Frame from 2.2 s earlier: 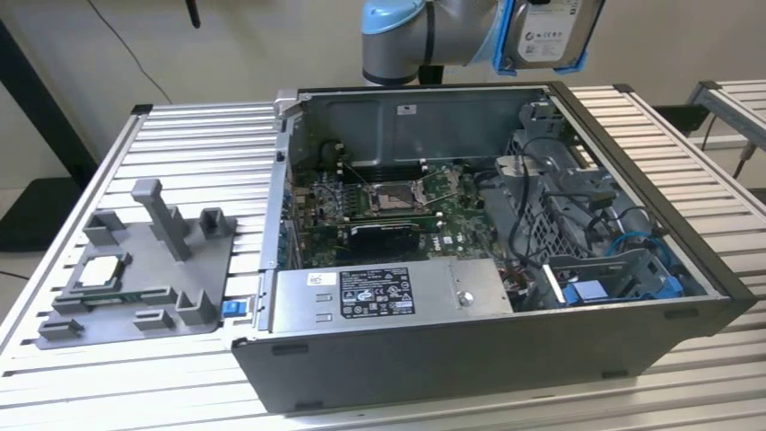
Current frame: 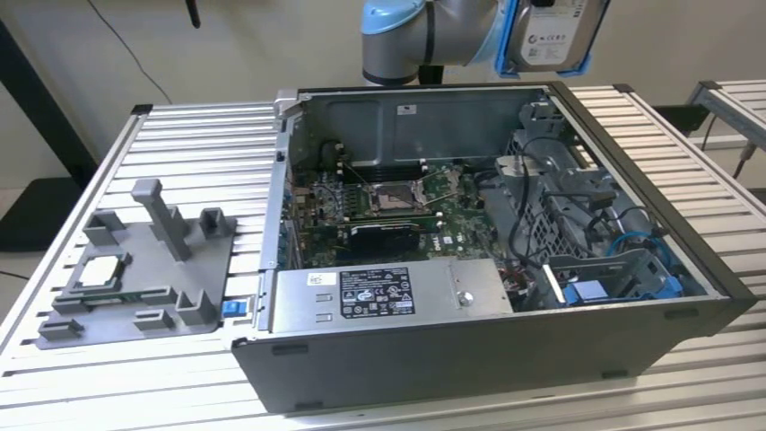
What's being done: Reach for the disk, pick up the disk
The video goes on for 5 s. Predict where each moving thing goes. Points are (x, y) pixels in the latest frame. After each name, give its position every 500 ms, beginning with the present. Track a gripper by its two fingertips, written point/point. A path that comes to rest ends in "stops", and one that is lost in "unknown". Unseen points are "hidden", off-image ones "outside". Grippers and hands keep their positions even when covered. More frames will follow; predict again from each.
hard disk in blue caddy: (558, 5) (563, 7) (568, 9) (574, 12) (580, 17) (589, 22) (599, 28) (611, 36) (623, 46) (636, 58) (649, 69)
gripper: (539, 9)/(539, 9) (542, 12)/(542, 12) (547, 16)/(547, 16) (552, 20)/(552, 20) (557, 25)/(557, 25) (564, 32)/(564, 32) (573, 39)/(573, 39) (583, 48)/(583, 48) (596, 59)/(596, 59) (609, 72)/(609, 72) (622, 86)/(622, 86)

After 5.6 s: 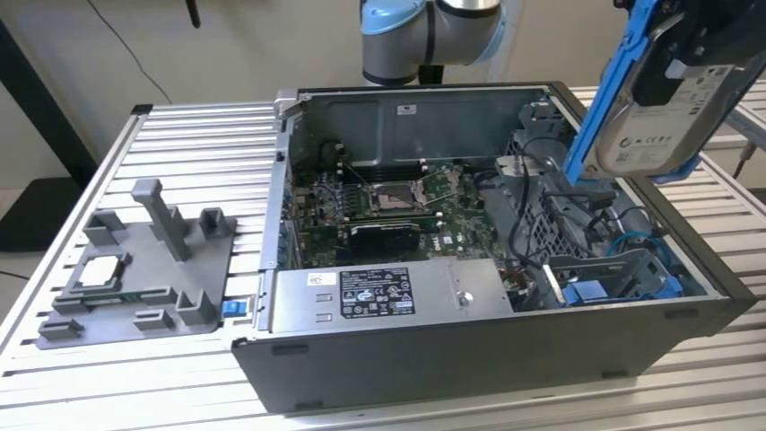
hard disk in blue caddy: (664, 83) (679, 103) (685, 121) (685, 138) (679, 148) (673, 158) (667, 168) (661, 176) (655, 183) (651, 189) (649, 191)
gripper: (640, 105)/(640, 105) (657, 123)/(657, 123) (661, 145)/(661, 145) (655, 157)/(655, 157) (648, 167)/(648, 167) (642, 176)/(642, 176) (636, 185)/(636, 185) (630, 194)/(630, 194) (625, 202)/(625, 202) (620, 205)/(620, 205) (619, 205)/(619, 205)

